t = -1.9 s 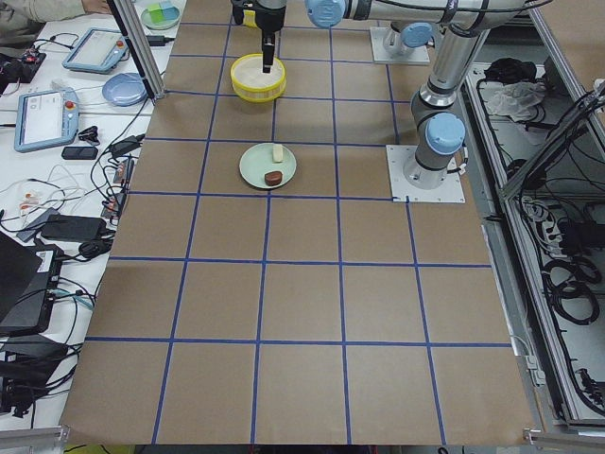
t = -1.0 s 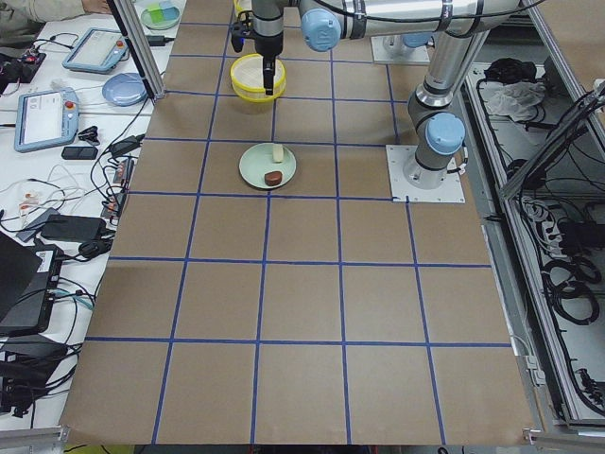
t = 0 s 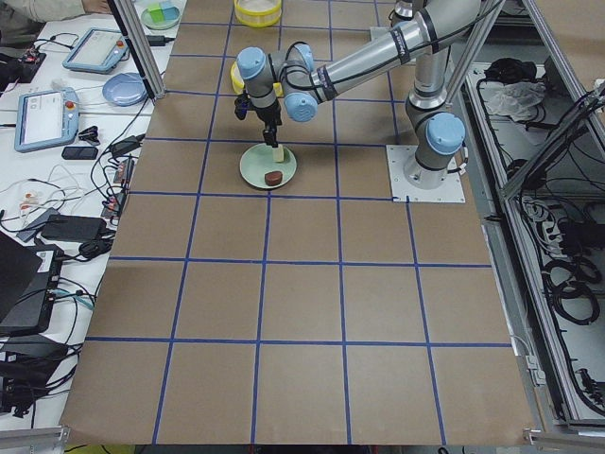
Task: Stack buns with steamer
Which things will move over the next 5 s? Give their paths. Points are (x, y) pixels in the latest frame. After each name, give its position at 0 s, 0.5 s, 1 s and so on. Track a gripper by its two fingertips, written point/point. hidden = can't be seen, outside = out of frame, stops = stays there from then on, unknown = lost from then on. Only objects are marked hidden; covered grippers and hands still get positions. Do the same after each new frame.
pale cream bun: (278, 153) (278, 153) (275, 150) (265, 139) (256, 129) (253, 96) (251, 75) hidden hidden hidden hidden
yellow steamer tray: (257, 9) (257, 9) (257, 9) (257, 9) (257, 9) (257, 9) (255, 9) (251, 7) (246, 5) (243, 14) (245, 29)
left gripper: (273, 148)/(274, 141) (275, 158)/(276, 149) (273, 160)/(274, 151) (264, 146)/(265, 139) (256, 133)/(257, 127) (253, 100)/(254, 94) (252, 80)/(253, 74) (254, 82)/(255, 76) (255, 84)/(256, 77) (244, 102)/(245, 94) (247, 125)/(248, 117)

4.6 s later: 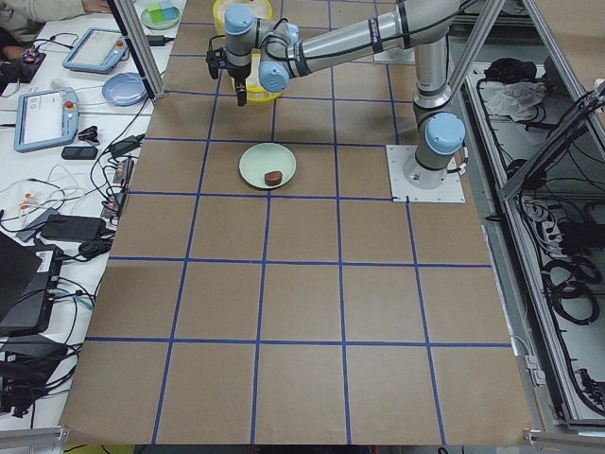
brown bun: (273, 178) (273, 178) (273, 178) (273, 177) (274, 176) (274, 174) (264, 147) (251, 111) (251, 89) (251, 67) (250, 59)
yellow steamer tray: (242, 15) (246, 32) (249, 48) (253, 62) stops
left gripper: (242, 105)/(243, 97) (248, 128)/(249, 121) (254, 152)/(255, 144) (260, 171)/(261, 163) (266, 174)/(267, 167) (272, 178)/(273, 171) (263, 152)/(264, 145) (249, 115)/(251, 108) (249, 93)/(251, 86) (250, 70)/(251, 64) (250, 63)/(251, 56)
right gripper: outside outside outside (261, 44)/(261, 39) (262, 45)/(263, 40) (263, 46)/(264, 41) (264, 32)/(265, 27) (265, 14)/(266, 8) outside outside outside

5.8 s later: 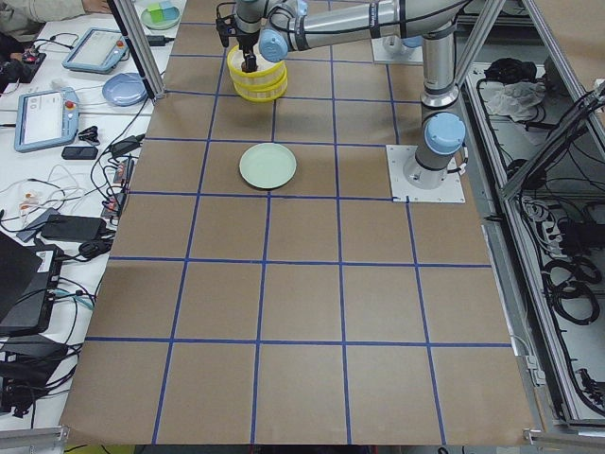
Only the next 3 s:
left gripper: (250, 72)/(251, 63) (262, 75)/(263, 67) (274, 78)/(275, 70) (282, 73)/(283, 66) (282, 72)/(283, 66) (279, 76)/(280, 69) (276, 80)/(277, 72)

